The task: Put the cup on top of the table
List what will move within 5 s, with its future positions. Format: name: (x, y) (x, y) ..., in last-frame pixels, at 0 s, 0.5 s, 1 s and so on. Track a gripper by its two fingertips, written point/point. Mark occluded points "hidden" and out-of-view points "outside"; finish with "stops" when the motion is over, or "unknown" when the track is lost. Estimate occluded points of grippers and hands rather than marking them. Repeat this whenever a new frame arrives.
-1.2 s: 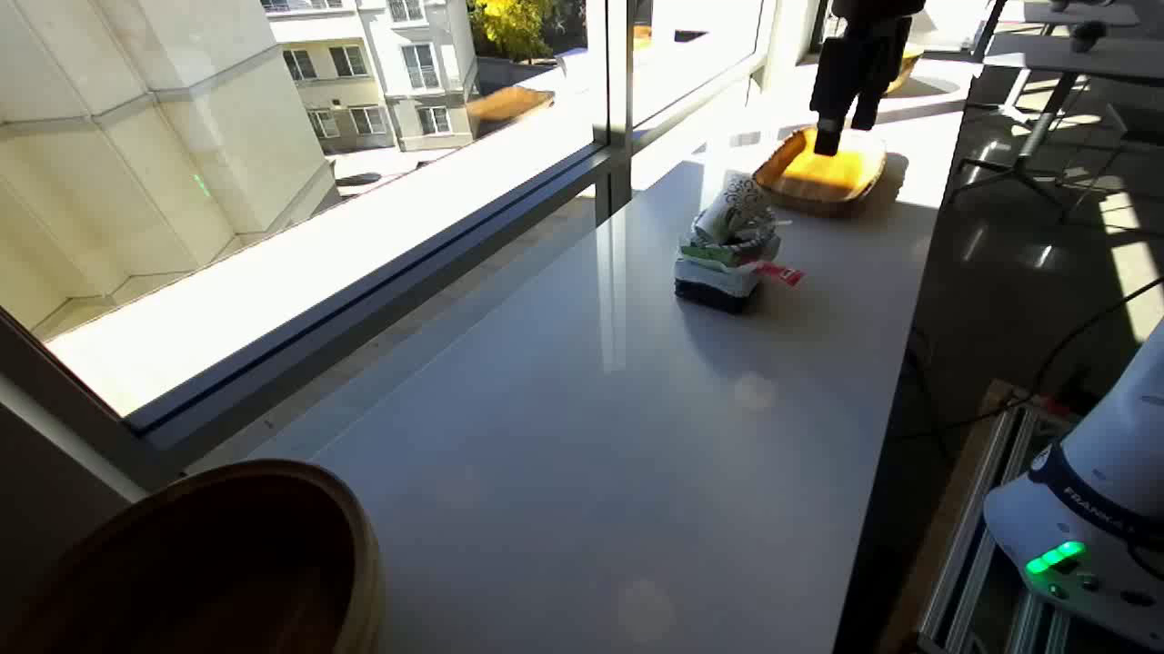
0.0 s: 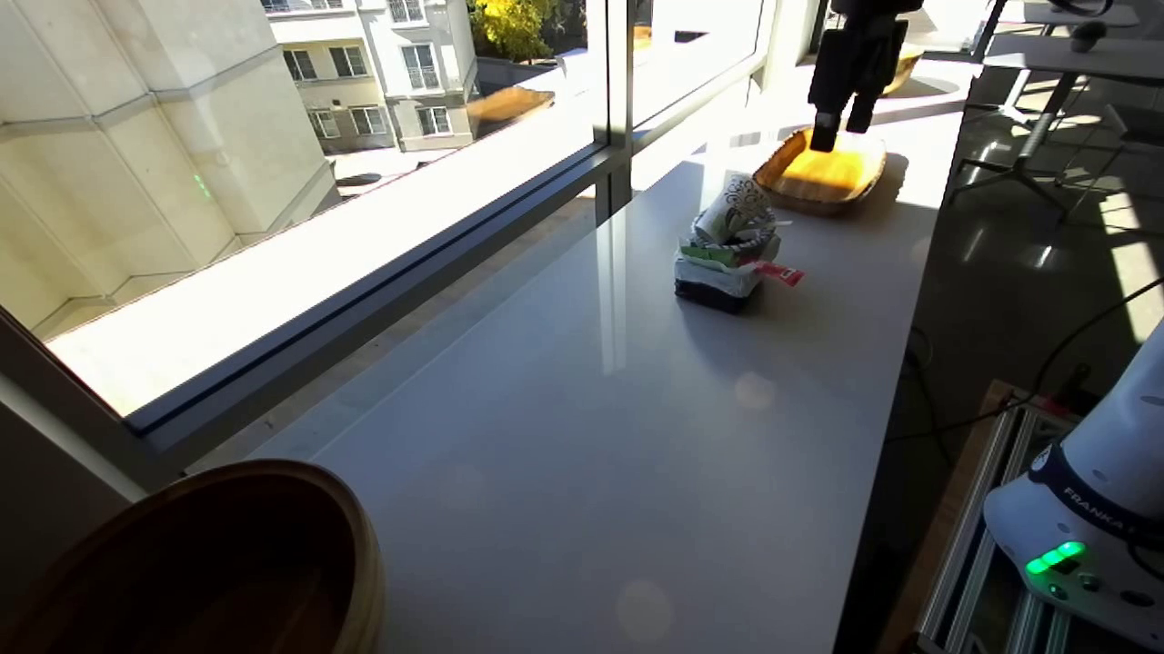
patterned white paper cup: (729, 211) (729, 211) (729, 211) (729, 211) (729, 211) (729, 211) (729, 211) (729, 208) (726, 185) (720, 155) (684, 177)
gripper: (855, 132)/(823, 150) (831, 137)/(809, 125) (798, 138)/(770, 122) (794, 137)/(767, 122) (778, 149)/(750, 137) (758, 176)/(732, 167) (738, 187)/(729, 183) (732, 183)/(729, 182) (726, 175)/(725, 174) (721, 128)/(720, 128) (683, 146)/(683, 147)

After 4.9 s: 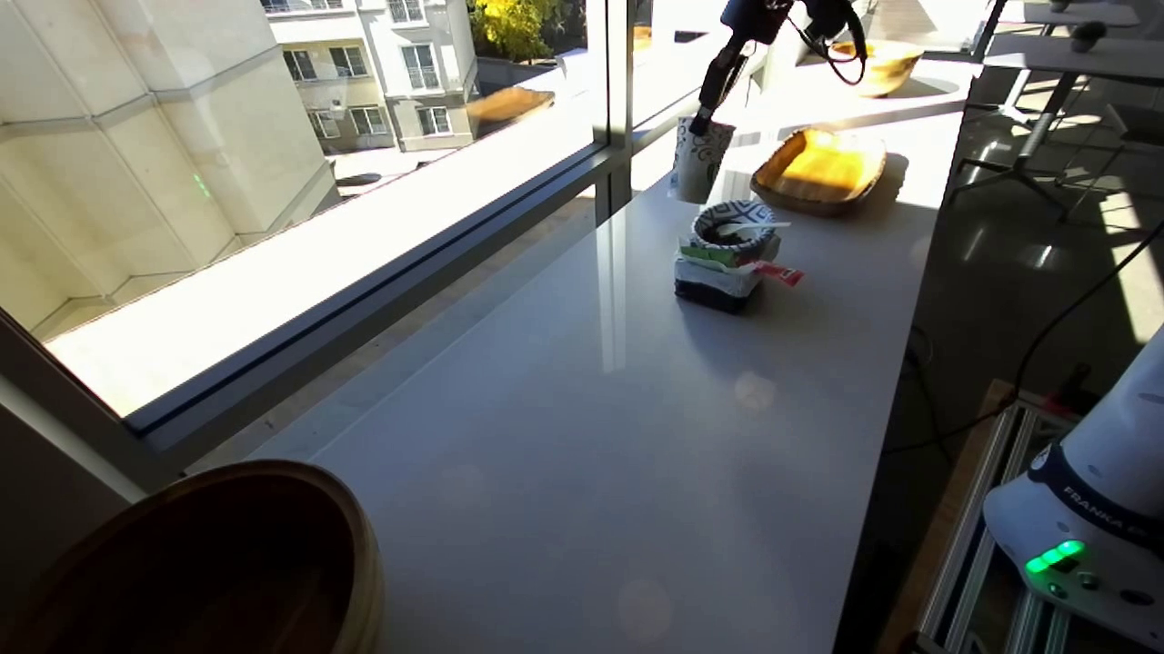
patterned white paper cup: (698, 158) (647, 225) (635, 251) (623, 255) (572, 291) (525, 335) (523, 355) (524, 368) stops
gripper: (697, 134)/(696, 134) (646, 212)/(646, 214) (638, 238)/(638, 239) (630, 238)/(631, 240) (582, 286)/(583, 288) (536, 341)/(538, 343) (532, 359)/(534, 361) (538, 373)/(540, 375) (529, 357)/(546, 372) (546, 275)/(579, 313) (646, 195)/(669, 230)

